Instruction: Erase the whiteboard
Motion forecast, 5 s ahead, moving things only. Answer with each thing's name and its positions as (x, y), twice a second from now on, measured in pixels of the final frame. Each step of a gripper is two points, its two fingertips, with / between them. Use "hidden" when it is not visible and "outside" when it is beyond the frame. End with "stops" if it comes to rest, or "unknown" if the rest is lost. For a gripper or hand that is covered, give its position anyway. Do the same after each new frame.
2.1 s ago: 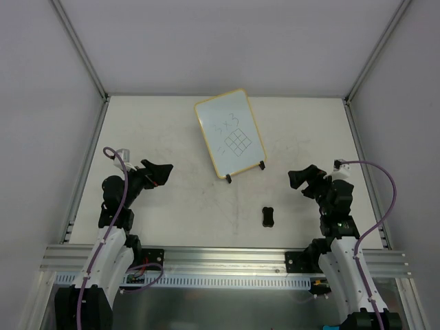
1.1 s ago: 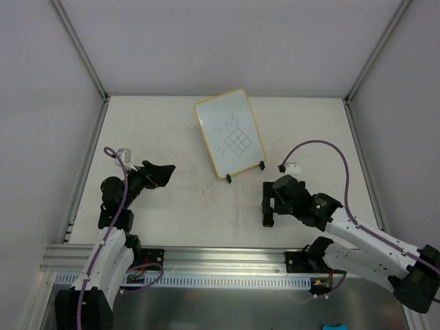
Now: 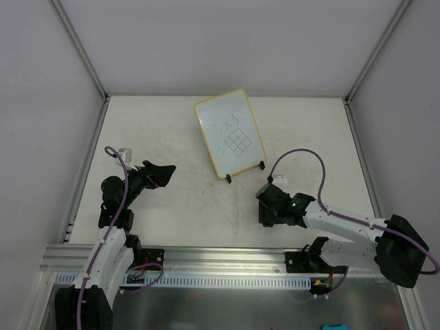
black eraser: (268, 217) (268, 217) (268, 216) (254, 189) (242, 154) (225, 139) (219, 125) (219, 122) (224, 122) (227, 124) (227, 124)
robot's left gripper: (159, 166)/(174, 165) (159, 166)/(174, 165) (159, 166)/(174, 165) (160, 166)/(174, 166) (165, 165)/(177, 163) (171, 134)/(181, 134) (185, 117)/(193, 119) (196, 120)/(203, 122) (199, 128)/(205, 129) (205, 129)/(208, 129) (209, 127)/(211, 127)
robot's right gripper: (261, 218)/(274, 218) (262, 218)/(272, 218) (264, 218)/(270, 218) (251, 193)/(258, 192) (240, 159)/(246, 157) (221, 143)/(227, 140) (217, 127)/(223, 125) (216, 125)/(222, 122) (223, 126)/(228, 123) stops

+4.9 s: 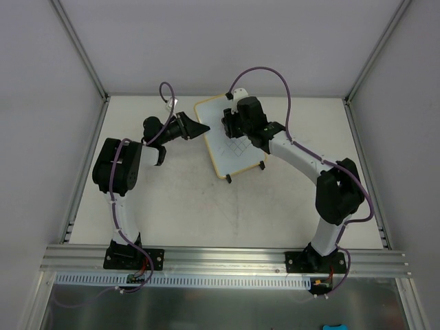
black eraser: (228, 124) (226, 124) (222, 124) (217, 125) (215, 126) (219, 133) (223, 146) (222, 155) (224, 156) (244, 151) (251, 148)
robot's right gripper: (225, 128)/(231, 126) (224, 128)/(230, 126) (220, 128)/(225, 126) (215, 128)/(220, 126) (213, 129)/(219, 126) (216, 136)/(222, 134) (221, 151)/(226, 149) (219, 158)/(224, 156) (220, 159)/(225, 157) (241, 153)/(246, 153) (246, 151)/(251, 151)

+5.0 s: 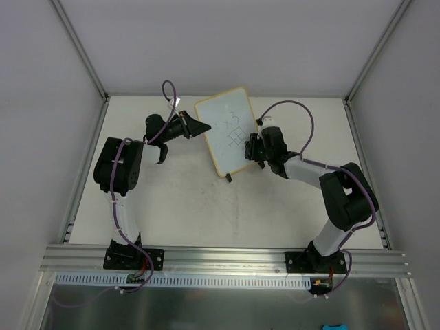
black eraser: (251, 148) (232, 151) (217, 153) (223, 150) (253, 137) (252, 136) (232, 138) (215, 144) (233, 128) (246, 121) (235, 123)
robot's right gripper: (246, 151)/(251, 151) (228, 155)/(234, 153) (214, 158)/(219, 156) (221, 154)/(226, 152) (249, 141)/(255, 141) (250, 140)/(255, 139) (226, 143)/(232, 141) (208, 151)/(214, 148) (229, 131)/(234, 130) (245, 125)/(251, 124) (240, 123)/(246, 122)

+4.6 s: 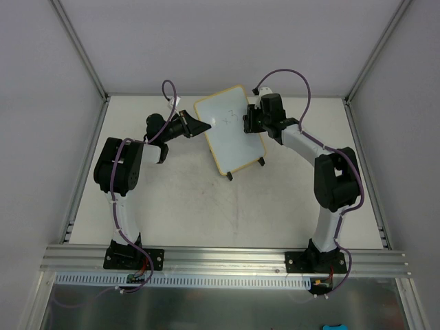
black eraser: (248, 120) (232, 124) (215, 128) (212, 127) (229, 117) (236, 112) (238, 109) (241, 107) (221, 119) (215, 132) (213, 147)
robot's right gripper: (245, 125)/(250, 124) (236, 123)/(242, 121) (213, 132)/(218, 129) (212, 132)/(217, 129) (225, 123)/(231, 121) (234, 117)/(239, 116) (238, 113)/(243, 112) (238, 112)/(243, 110) (217, 124)/(222, 121) (212, 135)/(217, 133) (210, 155)/(215, 152)

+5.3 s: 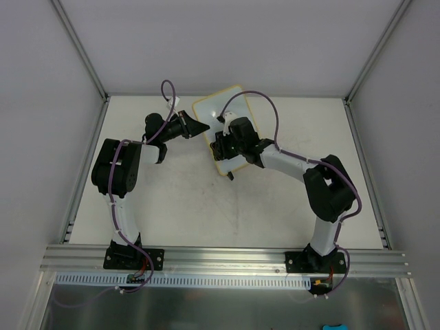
black eraser: (216, 148) (238, 137) (248, 132) (251, 128) (230, 137) (231, 151) (246, 173) (258, 190) (262, 200) (264, 204) (264, 204)
robot's left gripper: (210, 126)/(210, 126) (210, 126)/(210, 126) (212, 126)/(212, 126) (210, 126)/(210, 126) (209, 126)/(209, 126) (210, 127)/(210, 127) (209, 129)/(210, 129) (209, 129)/(210, 129) (209, 130)/(211, 131) (208, 132)/(211, 132) (205, 137)/(209, 138)
robot's right gripper: (215, 153)/(220, 151) (236, 141)/(241, 140) (253, 132)/(258, 132) (247, 133)/(253, 132) (225, 141)/(230, 139) (225, 156)/(230, 154) (243, 175)/(248, 173) (256, 196)/(262, 195) (259, 203)/(265, 202) (257, 206)/(268, 204) (255, 206)/(273, 202)

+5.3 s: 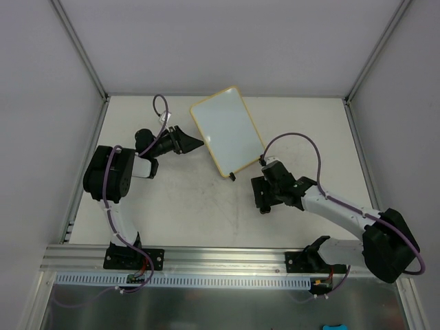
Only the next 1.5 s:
robot's left gripper: (199, 141)/(204, 142) (189, 162)/(197, 165) (169, 171)/(184, 172) (166, 184)/(182, 185)
robot's right gripper: (256, 202)/(273, 198) (258, 194)/(280, 189) (261, 197)/(282, 192) (262, 195)/(284, 191)

